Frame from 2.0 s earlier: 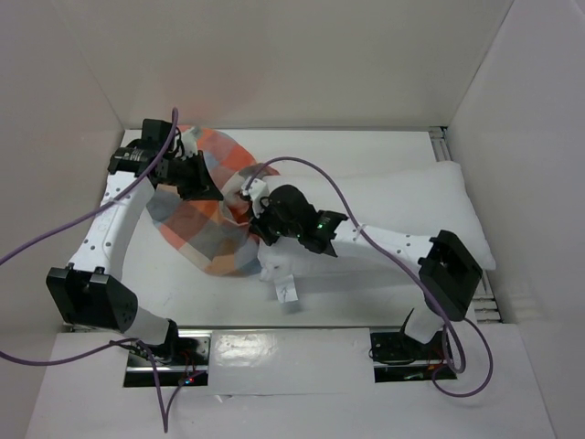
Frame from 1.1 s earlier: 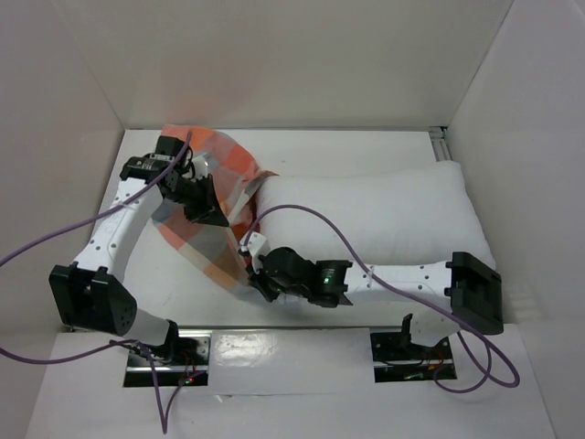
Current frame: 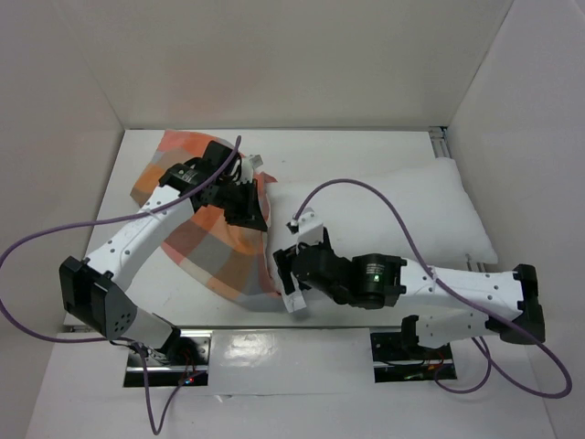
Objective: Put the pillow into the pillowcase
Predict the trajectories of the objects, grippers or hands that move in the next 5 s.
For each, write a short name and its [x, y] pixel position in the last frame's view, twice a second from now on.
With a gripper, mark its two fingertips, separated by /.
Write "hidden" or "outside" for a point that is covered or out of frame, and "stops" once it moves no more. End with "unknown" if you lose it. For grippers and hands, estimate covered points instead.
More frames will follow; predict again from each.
white pillow: [378, 223] [377, 226] [363, 215] [361, 217] [361, 221] [360, 223] [360, 225] [369, 229] stops
orange checked pillowcase: [207, 215] [207, 215] [204, 205] [205, 207] [205, 207] [204, 207] [206, 205] [219, 185] [224, 181] [222, 177] [222, 177]
robot's left gripper: [266, 229]/[266, 229] [267, 226]/[267, 226] [274, 207]/[274, 207] [272, 216]/[272, 216] [252, 219]/[280, 219] [245, 162]/[268, 160] [261, 168]/[261, 168] [305, 160]/[316, 160] [234, 172]/[260, 170] [240, 210]/[264, 208] [260, 200]/[260, 200]
robot's right gripper: [280, 270]/[307, 255] [303, 236]/[307, 234] [292, 196]/[292, 196] [286, 221]/[286, 221] [286, 223]/[286, 223] [281, 230]/[281, 230] [280, 230]/[280, 230] [289, 211]/[289, 211] [281, 180]/[308, 183] [297, 198]/[329, 197] [313, 220]/[330, 217]

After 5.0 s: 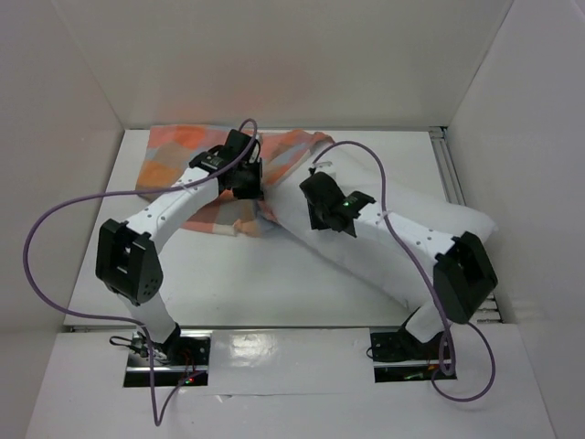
white pillow: [368, 225] [351, 192] [343, 197] [336, 212] [338, 213] [335, 214] [313, 212] [321, 209] stops
orange checked pillowcase: [222, 177] [212, 184] [202, 193] [192, 203] [191, 204] [200, 194] [226, 162] [215, 177] stops
robot's left gripper: [262, 198]/[262, 198] [294, 170]/[294, 170] [259, 191]/[281, 194] [239, 155]/[260, 155] [250, 157]/[250, 157] [276, 158]/[276, 158] [325, 167]/[325, 167] [288, 154]/[318, 162] [228, 225]/[253, 228] [225, 227]/[247, 225] [236, 222]/[236, 222]
robot's right gripper: [317, 220]/[326, 218] [321, 168]/[321, 168] [286, 228]/[286, 228] [274, 236]/[301, 233] [363, 185]/[394, 198] [377, 203]/[377, 203] [352, 217]/[352, 217] [364, 188]/[395, 200] [335, 180]/[368, 181] [343, 206]/[376, 207] [359, 225]/[391, 228]

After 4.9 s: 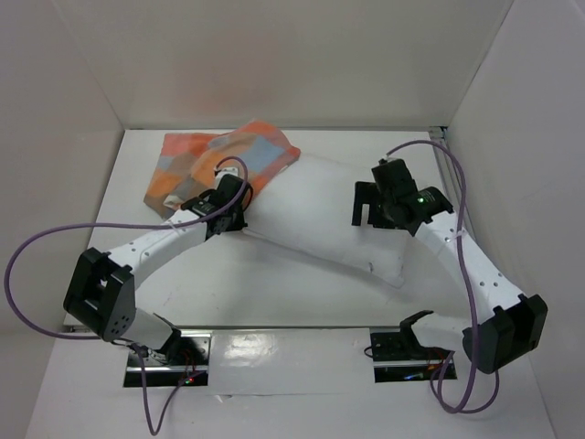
white pillow: [319, 210] [318, 207] [319, 201] [317, 202] [316, 207] [313, 210] [306, 203] [306, 207] [312, 202] stops
orange checked pillowcase: [216, 176] [222, 175] [228, 171] [218, 176] [215, 177] [214, 176] [227, 166] [238, 169] [232, 168] stops
robot's left gripper: [235, 222]/[236, 221] [269, 205]/[269, 205] [310, 181]/[310, 181] [285, 195]/[304, 201] [272, 157]/[291, 162] [267, 162]/[267, 162] [311, 163]/[311, 163] [317, 172]/[322, 173] [244, 202]/[270, 206] [231, 241]/[257, 243] [234, 228]/[254, 227]
robot's right gripper: [357, 220]/[390, 223] [362, 225]/[362, 225] [345, 203]/[345, 203] [334, 217]/[362, 222] [367, 191]/[397, 204] [365, 212]/[391, 226] [352, 204]/[352, 204] [358, 208]/[358, 208] [366, 188]/[394, 202] stops

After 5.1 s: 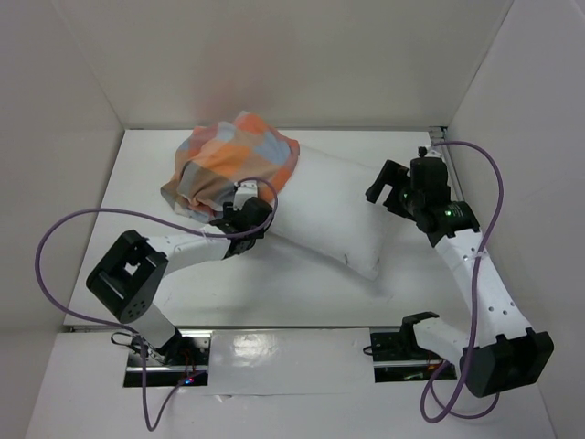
white pillow: [313, 202] [310, 201] [307, 188] [305, 176] [316, 181] [313, 212] [299, 211] [297, 178] [300, 158] [302, 162] [297, 165]
orange checked pillowcase: [232, 168] [233, 167] [236, 167] [237, 167] [232, 168] [216, 202] [199, 205] [199, 179] [201, 166] [203, 161] [201, 160]
robot's left gripper: [234, 225]/[253, 224] [238, 219]/[239, 219] [241, 210]/[241, 210] [310, 197]/[310, 197] [305, 169]/[305, 169] [299, 189]/[299, 189] [286, 162]/[306, 163] [216, 84]/[247, 82] [226, 148]/[255, 150] [224, 163]/[243, 167] [217, 166]/[230, 167]
robot's right gripper: [369, 192]/[397, 205] [367, 200]/[396, 211] [349, 242]/[376, 249] [338, 215]/[339, 215] [354, 200]/[354, 200] [377, 242]/[377, 242] [347, 192]/[365, 206] [394, 132]/[418, 150] [358, 164]/[384, 174] [362, 169]/[388, 179] [368, 174]/[393, 185]

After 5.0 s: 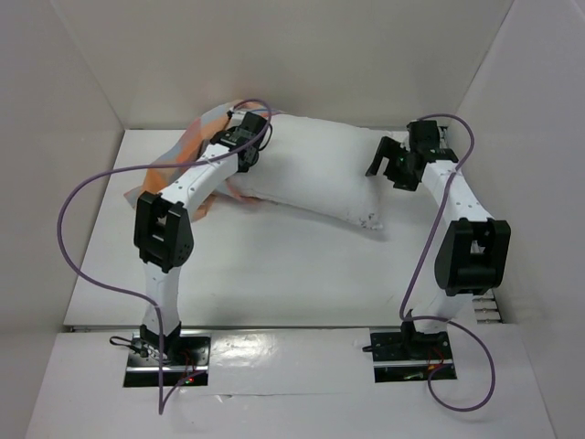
white pillow: [297, 165] [293, 165] [294, 188] [279, 212] [280, 218] [282, 220] [282, 221] [298, 208] [325, 186] [331, 187] [335, 187]
orange checked pillowcase: [201, 160] [201, 163] [221, 197] [204, 221] [202, 226] [201, 228] [207, 220] [237, 184] [281, 136] [282, 139] [282, 142]
robot's left gripper: [216, 166]/[230, 167] [234, 161]/[234, 161] [330, 187]/[330, 187] [283, 165]/[297, 164] [235, 153]/[262, 152] [253, 173]/[256, 173] [274, 164]/[274, 164] [343, 185]/[343, 185] [305, 176]/[328, 181] [249, 221]/[273, 228] [264, 201]/[287, 208]
robot's right gripper: [368, 174]/[393, 185] [354, 177]/[363, 182] [335, 185]/[335, 185] [336, 208]/[336, 208] [332, 214]/[357, 222] [336, 216]/[362, 224] [328, 205]/[339, 210] [323, 214]/[323, 214] [353, 201]/[359, 206] [374, 188]/[396, 204] [374, 186]/[396, 201]

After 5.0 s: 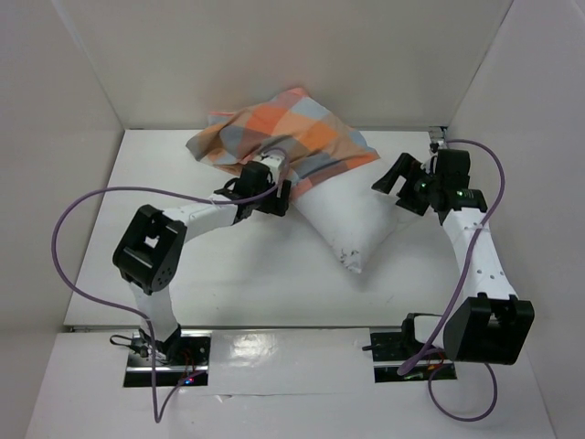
white pillow: [335, 187] [335, 189] [332, 189] [328, 183] [320, 179] [302, 196] [289, 200] [296, 191] [302, 189] [301, 191] [295, 200]
orange checked pillowcase: [282, 142] [283, 143] [281, 145] [273, 149] [249, 157] [218, 194] [210, 185] [219, 175] [226, 163] [226, 169] [224, 196]
robot's left gripper: [266, 200]/[287, 206] [286, 192]/[286, 192] [278, 192]/[278, 192] [303, 189]/[303, 189] [326, 170]/[326, 170] [300, 155]/[300, 155] [281, 150]/[303, 151] [252, 129]/[280, 134] [260, 154]/[279, 160] [268, 164]/[268, 164] [359, 209]/[359, 209]
robot's right gripper: [374, 186]/[396, 201] [374, 187]/[397, 201] [371, 218]/[396, 231] [335, 224]/[335, 224] [348, 180]/[348, 180] [369, 208]/[369, 208] [353, 165]/[373, 178] [376, 163]/[396, 181] [368, 194]/[389, 212] [366, 195]/[385, 211] [347, 201]/[347, 201]

